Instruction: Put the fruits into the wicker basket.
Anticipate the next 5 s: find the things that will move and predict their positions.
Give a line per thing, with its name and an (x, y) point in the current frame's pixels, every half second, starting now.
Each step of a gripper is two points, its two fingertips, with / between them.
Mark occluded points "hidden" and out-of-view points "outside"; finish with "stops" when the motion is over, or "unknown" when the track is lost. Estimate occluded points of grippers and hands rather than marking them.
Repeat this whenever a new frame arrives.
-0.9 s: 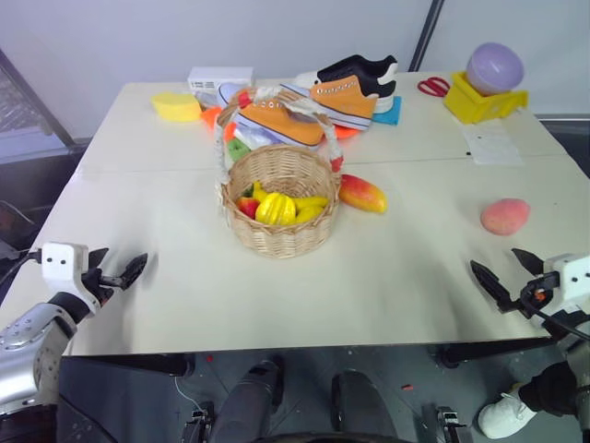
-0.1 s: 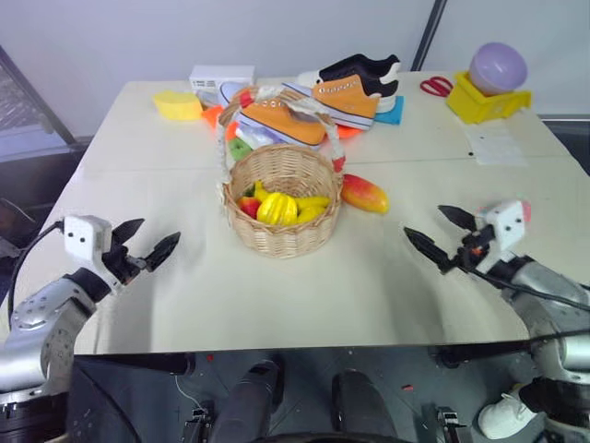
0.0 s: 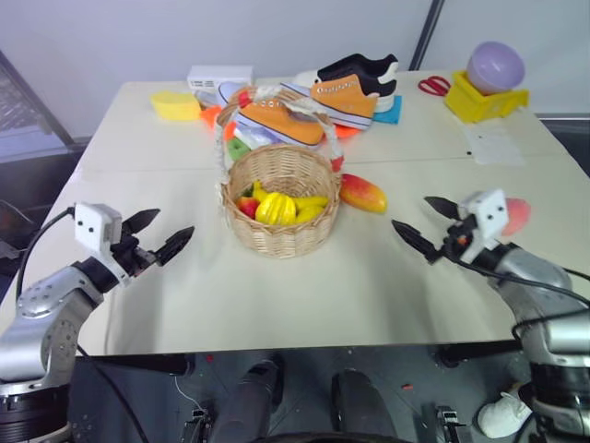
red-yellow mango: (361, 193) (361, 193) (365, 187) (393, 218) (292, 189) (279, 180) stops
pink peach: (505, 216) (505, 216) (505, 216) (505, 216) (505, 216) (505, 216) (505, 216) (473, 206) (440, 196) (327, 179) (251, 177)
left gripper: (160, 209)/(195, 226) (248, 205)/(275, 242) (247, 206)/(274, 243) (236, 200)/(263, 235) (237, 209)/(264, 245) (265, 205)/(289, 244) (311, 205)/(333, 250) (290, 203)/(312, 245) (268, 201)/(291, 240) (236, 200)/(260, 235) (218, 195)/(245, 230)
right gripper: (391, 220)/(424, 197) (351, 207)/(373, 185) (354, 198)/(374, 182) (381, 232)/(403, 210) (279, 206)/(302, 182) (319, 222)/(343, 174) (490, 214)/(522, 210) (461, 203)/(488, 194) (432, 191)/(455, 178) (316, 174)/(335, 156) (258, 185)/(284, 147)

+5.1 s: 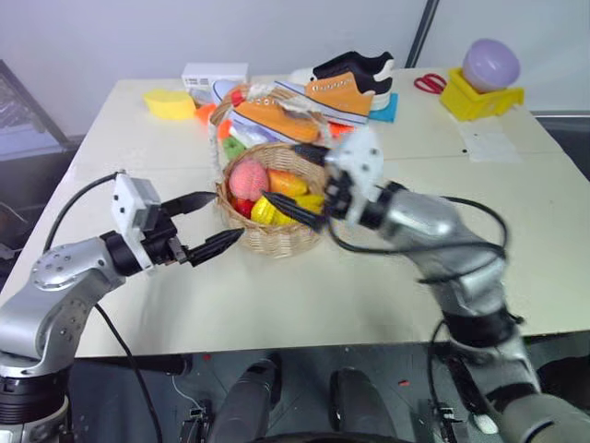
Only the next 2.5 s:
red-yellow mango: (279, 180) (279, 180) (309, 174) (400, 167) (445, 165) (472, 163)
pink peach: (248, 180) (248, 180) (278, 164) (371, 154) (417, 150) (444, 147)
wicker fruit basket: (280, 188) (280, 188) (307, 174) (398, 164) (441, 161) (467, 160)
left gripper: (218, 194)/(245, 229) (231, 190)/(258, 224) (236, 191)/(264, 225) (221, 205)/(249, 232) (199, 221)/(229, 241) (186, 231)/(218, 246)
right gripper: (262, 192)/(291, 147) (303, 157)/(339, 135) (355, 146)/(361, 145) (414, 174)/(429, 166) (412, 219)/(437, 203) (410, 246)/(442, 224)

